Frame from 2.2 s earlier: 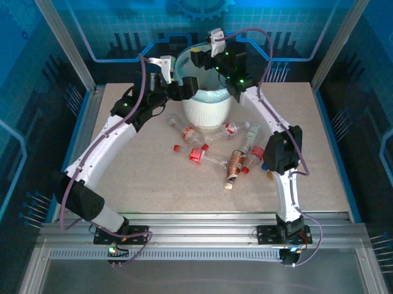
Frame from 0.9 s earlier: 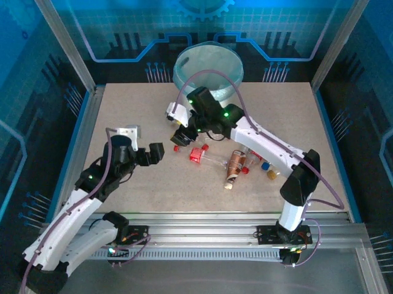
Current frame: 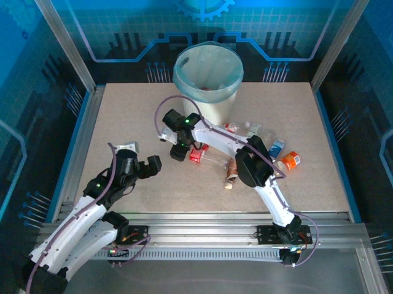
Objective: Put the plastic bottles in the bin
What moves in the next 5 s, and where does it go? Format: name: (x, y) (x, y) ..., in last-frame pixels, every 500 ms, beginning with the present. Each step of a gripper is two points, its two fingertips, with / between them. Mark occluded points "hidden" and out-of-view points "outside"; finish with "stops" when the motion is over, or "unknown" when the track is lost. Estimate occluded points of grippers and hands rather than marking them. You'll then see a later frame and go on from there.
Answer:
clear bottle with red label: (203, 157) (203, 157) (201, 158) (201, 157) (201, 156) (202, 158) (201, 151) (210, 132) (219, 98) (211, 65) (208, 65)
robot's left gripper: (135, 164)/(156, 159) (132, 157)/(154, 152) (130, 155)/(152, 150) (128, 153)/(150, 149) (128, 153)/(150, 149) (128, 153)/(151, 149) (123, 144)/(147, 140) (133, 110)/(158, 109) (160, 85)/(184, 87) (176, 72)/(198, 74) (181, 78)/(203, 80)
robot's right gripper: (178, 156)/(184, 144) (176, 157)/(181, 146) (173, 153)/(176, 147) (170, 153)/(174, 143) (174, 158)/(178, 150) (174, 156)/(177, 151) (168, 146)/(170, 141) (180, 115)/(182, 109) (202, 74)/(206, 68) (203, 30)/(209, 24) (192, 42)/(198, 37)

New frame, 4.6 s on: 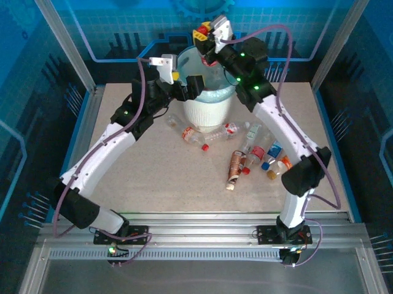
clear bottle with red label: (209, 59) (208, 66) (210, 75) (210, 78) stops
bottle with orange label: (284, 165) (284, 165) (284, 165) (284, 165) (284, 165) (284, 165) (284, 165) (284, 165) (284, 165) (285, 161) (287, 156)
robot's left gripper: (179, 74)/(201, 76) (181, 78)/(203, 80) (181, 79)/(203, 81) (181, 79)/(203, 81) (180, 80)/(202, 82) (163, 94)/(186, 96) (146, 133)/(168, 136) (181, 154)/(200, 165) (236, 147)/(251, 163) (246, 153)/(260, 170) (247, 153)/(261, 170)
robot's right gripper: (196, 31)/(202, 26) (194, 43)/(200, 39) (196, 56)/(203, 52) (195, 57)/(206, 50) (194, 47)/(206, 40) (179, 60)/(188, 50) (186, 128)/(194, 118) (249, 137)/(261, 138) (295, 141)/(306, 152) (288, 149)/(298, 162) (291, 154)/(296, 163)

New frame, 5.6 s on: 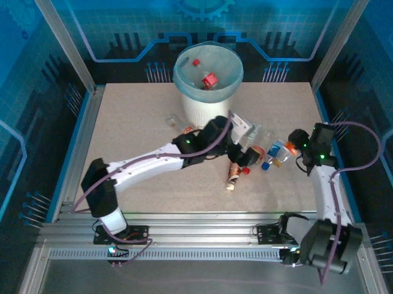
bottle with orange label: (289, 150) (255, 110) (225, 69) (206, 55) (201, 72) (199, 79) (200, 83) stops
robot's left gripper: (241, 136)/(257, 153) (204, 102)/(224, 113) (182, 88)/(204, 94) (168, 89)/(190, 93) (168, 95)/(189, 98) (165, 97)/(186, 100) (165, 98)/(186, 101) (171, 106)/(190, 109) (210, 119)/(229, 128) (239, 135)/(257, 150) (242, 142)/(259, 158)
robot's right gripper: (295, 135)/(303, 144) (259, 95)/(271, 98) (223, 47)/(237, 44) (196, 46)/(209, 41) (196, 57)/(212, 51) (198, 57)/(213, 52) (195, 59)/(209, 54) (220, 73)/(236, 69) (277, 118)/(292, 125) (281, 132)/(293, 141) (274, 139)/(286, 149)

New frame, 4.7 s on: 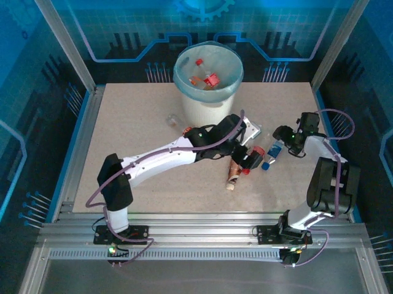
bottle with blue label: (273, 154) (273, 154) (274, 154) (275, 150) (270, 135) (245, 101) (221, 63) (216, 67) (211, 70) (205, 75) (198, 81)
robot's left gripper: (242, 142)/(258, 158) (242, 142)/(258, 158) (242, 140)/(258, 157) (233, 128)/(251, 144) (208, 116)/(228, 124) (184, 110)/(205, 113) (171, 102)/(192, 104) (166, 102)/(188, 104) (165, 103)/(186, 104) (164, 107)/(186, 107) (164, 107)/(186, 108)
robot's right gripper: (277, 135)/(288, 144) (273, 143)/(285, 152) (275, 144)/(284, 152) (279, 143)/(286, 151) (271, 121)/(281, 126) (239, 91)/(252, 91) (211, 46)/(224, 43) (197, 57)/(213, 53) (198, 59)/(215, 54) (199, 63)/(212, 59) (187, 75)/(198, 71)

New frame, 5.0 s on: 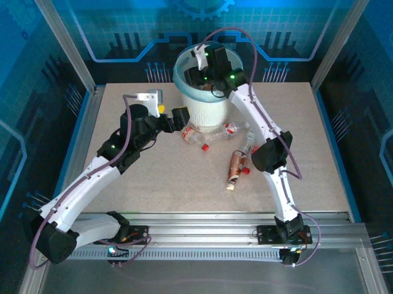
clear bottle with red label: (257, 151) (257, 151) (257, 151) (257, 151) (258, 151) (258, 151) (259, 151) (259, 150) (260, 149) (261, 148) (262, 144)
robot's left gripper: (164, 107)/(186, 108) (164, 108)/(185, 108) (163, 108)/(185, 109) (197, 117)/(218, 125) (235, 126)/(253, 138) (240, 134)/(258, 146) (240, 135)/(258, 147) (240, 135)/(258, 147) (239, 136)/(257, 148) (236, 134)/(254, 147) (228, 127)/(247, 141)
robot's right gripper: (187, 75)/(198, 70) (191, 75)/(203, 72) (205, 63)/(220, 59) (254, 108)/(268, 110) (272, 129)/(283, 137) (270, 129)/(277, 139) (267, 130)/(274, 141) (264, 131)/(271, 142) (265, 134)/(271, 142) (272, 129)/(278, 136) (274, 118)/(283, 123)

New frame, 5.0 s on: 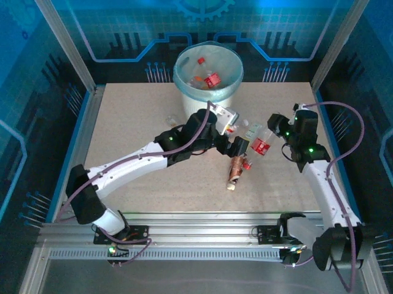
clear bottle with red label: (262, 144) (254, 130) (250, 115) (248, 97) (224, 70) (206, 61) (202, 70) (202, 67) (202, 70) (202, 76) (203, 81)
robot's left gripper: (228, 127)/(247, 141) (203, 119)/(224, 129) (190, 111)/(211, 118) (183, 106)/(205, 113) (175, 100)/(199, 107) (162, 100)/(187, 105) (163, 103)/(187, 108) stops
robot's right gripper: (273, 118)/(283, 123) (256, 102)/(268, 104) (253, 92)/(266, 92) (258, 70)/(273, 70) (234, 31)/(248, 29) (195, 46)/(206, 40) (192, 58)/(201, 51) (194, 54)/(204, 48) (193, 56)/(203, 50) (191, 64)/(204, 56) (191, 52)/(207, 43)

